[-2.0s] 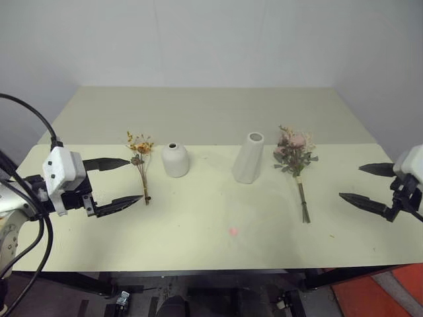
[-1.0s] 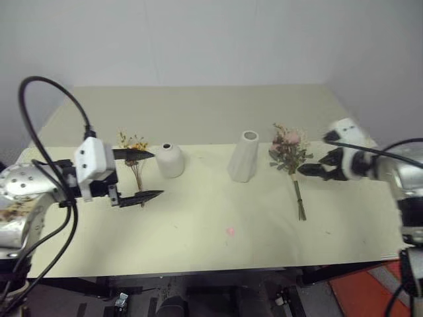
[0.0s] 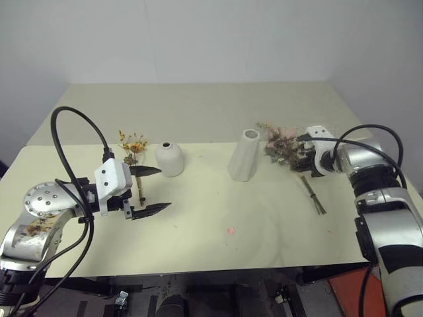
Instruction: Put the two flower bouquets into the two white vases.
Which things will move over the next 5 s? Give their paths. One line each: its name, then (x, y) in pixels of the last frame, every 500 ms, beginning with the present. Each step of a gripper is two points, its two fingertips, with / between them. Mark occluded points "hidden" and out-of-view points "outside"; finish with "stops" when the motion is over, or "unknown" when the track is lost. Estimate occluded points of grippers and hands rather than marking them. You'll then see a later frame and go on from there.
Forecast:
pink rose bouquet: (290, 155) (337, 27) (316, 19) (301, 30) (287, 40) (275, 50) (267, 63) (245, 89) (245, 89) (250, 89) (251, 90)
left gripper: (162, 171)/(172, 203) (160, 167)/(171, 200) (157, 165)/(167, 197) (153, 164)/(164, 196) (151, 164)/(163, 195) (152, 164)/(164, 195) (152, 163)/(165, 195) (135, 162)/(157, 186) (149, 170)/(148, 176) (137, 171)/(137, 178) (137, 167)/(138, 173)
right gripper: (293, 164)/(291, 167) (323, 54)/(321, 56) (295, 45)/(291, 46) (281, 62)/(277, 64) (269, 74)/(264, 76) (259, 84)/(254, 86) (252, 97)/(248, 99) (260, 123)/(237, 133) (280, 151)/(267, 176) (268, 151)/(256, 179) (271, 152)/(258, 179)

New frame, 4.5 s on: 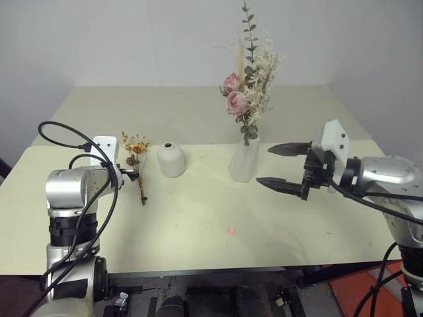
yellow dried flower bouquet: (137, 162) (139, 157) (141, 152) (127, 119) (105, 68) (125, 67) (135, 74) (136, 85) (137, 86) (145, 85) (146, 86)
left gripper: (137, 171)/(137, 178) (137, 167)/(138, 173) (137, 164)/(138, 168) (128, 130)/(129, 132) (120, 78)/(122, 78) (139, 77)/(142, 77) (148, 85)/(150, 86) (148, 95)/(150, 96) (148, 95)/(150, 96) (156, 96)/(158, 97) (157, 99)/(159, 100)
right gripper: (268, 151)/(256, 179) (271, 152)/(258, 179) (274, 154)/(259, 179) (275, 155)/(259, 180) (268, 160)/(251, 184) (272, 164)/(252, 187) stops

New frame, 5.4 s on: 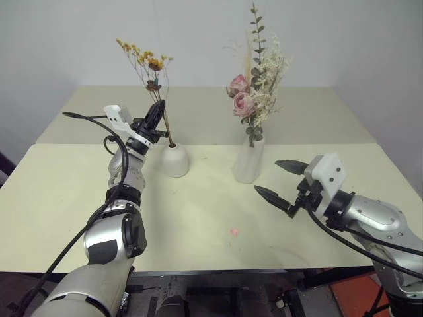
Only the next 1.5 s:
yellow dried flower bouquet: (152, 85) (162, 99) (171, 113) (178, 121)
left gripper: (162, 100)/(165, 101) (142, 114)/(151, 123) (122, 129)/(138, 144) (104, 143)/(122, 167)
right gripper: (274, 162)/(254, 186) (278, 163)/(258, 186) (282, 163)/(262, 187) (297, 162)/(278, 184)

